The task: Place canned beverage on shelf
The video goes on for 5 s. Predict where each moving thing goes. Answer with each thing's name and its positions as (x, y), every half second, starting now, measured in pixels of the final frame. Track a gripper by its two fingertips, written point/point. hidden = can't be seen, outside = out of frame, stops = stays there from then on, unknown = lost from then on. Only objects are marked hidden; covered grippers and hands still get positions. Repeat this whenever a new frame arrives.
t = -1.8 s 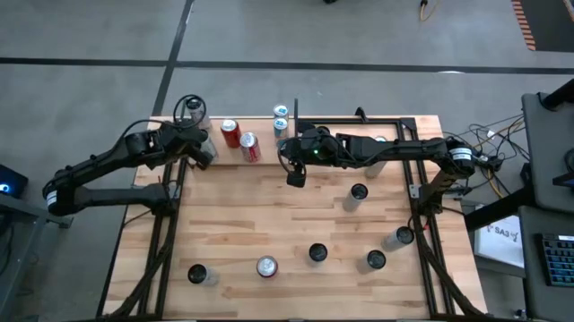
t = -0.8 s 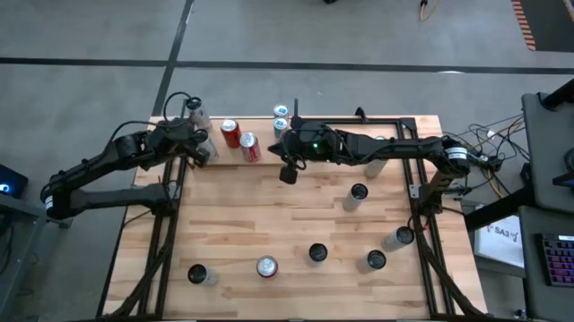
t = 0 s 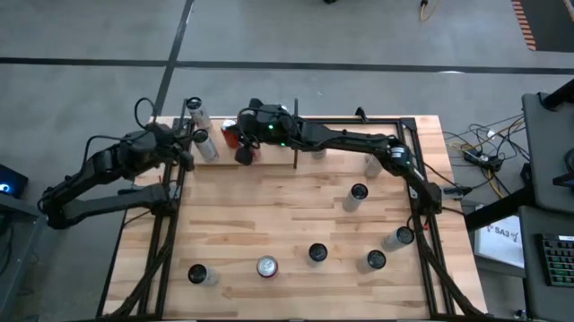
robot's left gripper: (193, 136)/(193, 136) (191, 132)/(191, 132) (201, 134)/(201, 134) (204, 133)/(204, 133) (205, 132)/(205, 132) (203, 131)/(203, 131) (201, 130)/(201, 130) (197, 129)/(197, 129) (196, 128)/(196, 128) (197, 136)/(197, 136) (201, 136)/(201, 136)
robot's right gripper: (226, 127)/(226, 127) (218, 126)/(218, 126) (224, 127)/(224, 127) (235, 124)/(235, 124) (238, 126)/(238, 126) (244, 128)/(244, 128) (255, 132)/(255, 132) (268, 139)/(268, 139) (271, 140)/(271, 140) (270, 144)/(270, 144) (271, 147)/(271, 147)

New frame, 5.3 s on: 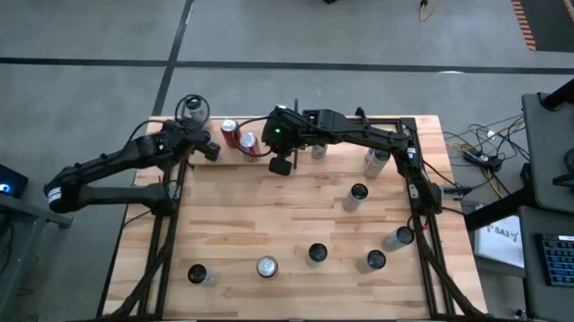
robot's left gripper: (204, 132)/(204, 132) (199, 133)/(199, 133) (195, 132)/(195, 132) (194, 134)/(194, 134) (195, 131)/(195, 131) (201, 144)/(201, 144) (198, 139)/(198, 139) (206, 147)/(206, 147) (202, 148)/(202, 148) (205, 136)/(205, 136) (188, 137)/(188, 137)

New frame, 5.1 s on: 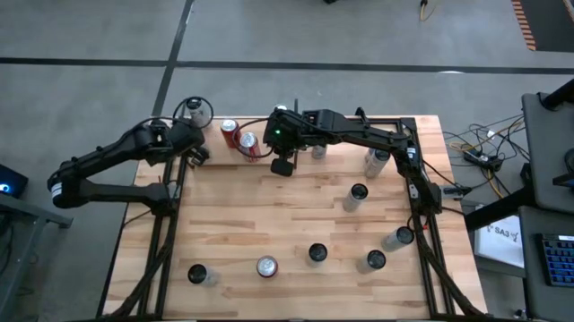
robot's left gripper: (187, 138)/(187, 138) (190, 140)/(190, 140) (190, 138)/(190, 138) (189, 140)/(189, 140) (190, 141)/(190, 141) (198, 142)/(198, 142) (206, 146)/(206, 146) (204, 149)/(204, 149) (201, 142)/(201, 142) (192, 136)/(192, 136) (194, 153)/(194, 153)

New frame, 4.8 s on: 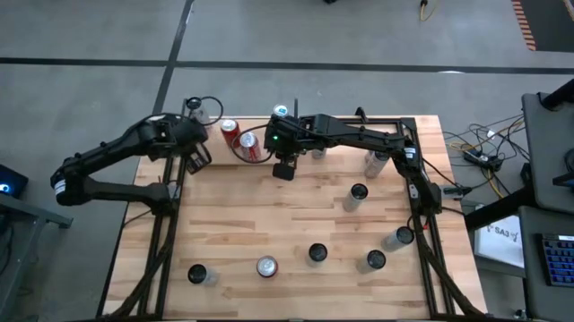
robot's left gripper: (191, 143)/(191, 143) (192, 149)/(192, 149) (190, 138)/(190, 138) (194, 135)/(194, 135) (196, 138)/(196, 138) (213, 150)/(213, 150) (238, 174)/(238, 174) (247, 203)/(247, 203) (255, 204)/(255, 204) (251, 192)/(251, 192) (238, 172)/(238, 172)
robot's right gripper: (277, 153)/(277, 153) (278, 154)/(278, 154) (279, 156)/(279, 156) (279, 156)/(279, 156) (279, 156)/(279, 156) (274, 175)/(274, 175) (264, 194)/(264, 194) (275, 211)/(275, 211) (309, 204)/(309, 204) (318, 184)/(318, 184) (314, 148)/(314, 148)

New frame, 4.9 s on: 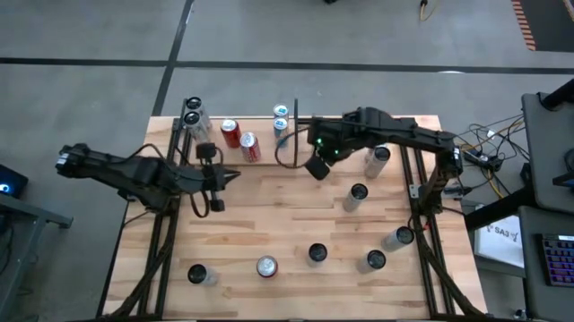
silver can with black top: (320, 142) (320, 142) (320, 142) (320, 142) (320, 142) (320, 142) (319, 142) hidden (307, 146) (300, 155) (292, 166)
robot's left gripper: (240, 172)/(240, 172) (225, 166)/(225, 166) (216, 157)/(216, 157) (216, 157)/(216, 157) (216, 157)/(216, 157) (216, 157)/(216, 157) (217, 158)/(217, 158) (229, 163)/(229, 163) (248, 171)/(248, 171) (258, 167)/(258, 167) (277, 169)/(281, 180)
robot's right gripper: (322, 156)/(322, 156) (311, 137)/(311, 137) (320, 120)/(321, 119) (316, 125)/(330, 117) (314, 134)/(331, 126) (314, 140)/(330, 132) (313, 141)/(325, 134) (322, 133)/(332, 124) (314, 142)/(324, 130) (305, 166)/(313, 151) (295, 175)/(302, 160)

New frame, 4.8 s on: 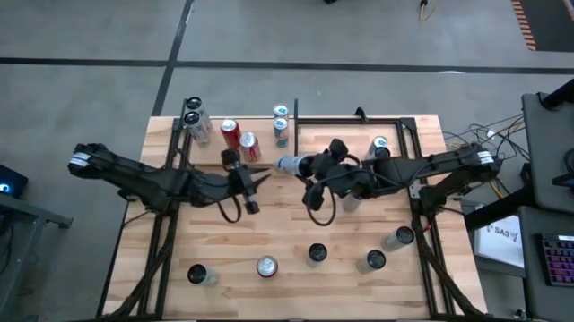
silver can with black top: (293, 165) (291, 167) (290, 168) (282, 167) (253, 164) (238, 163) (237, 162) (236, 161) (236, 160) (243, 162) (245, 162)
robot's left gripper: (269, 169)/(271, 173) (276, 157)/(286, 175) (283, 154)/(294, 171) (283, 156)/(291, 169) (249, 153)/(259, 164) (246, 159)/(253, 172) (245, 156)/(253, 169) (235, 147)/(245, 159) (239, 149)/(249, 161) (247, 152)/(257, 164) (245, 150)/(258, 165)
robot's right gripper: (296, 173)/(304, 158) (295, 175)/(303, 160) (290, 177)/(298, 162) (289, 178)/(299, 159) (294, 174)/(304, 152) (276, 183)/(280, 160) (247, 178)/(253, 156) (244, 170)/(251, 148) (234, 170)/(241, 147) (230, 168)/(236, 147) (231, 165)/(236, 149)

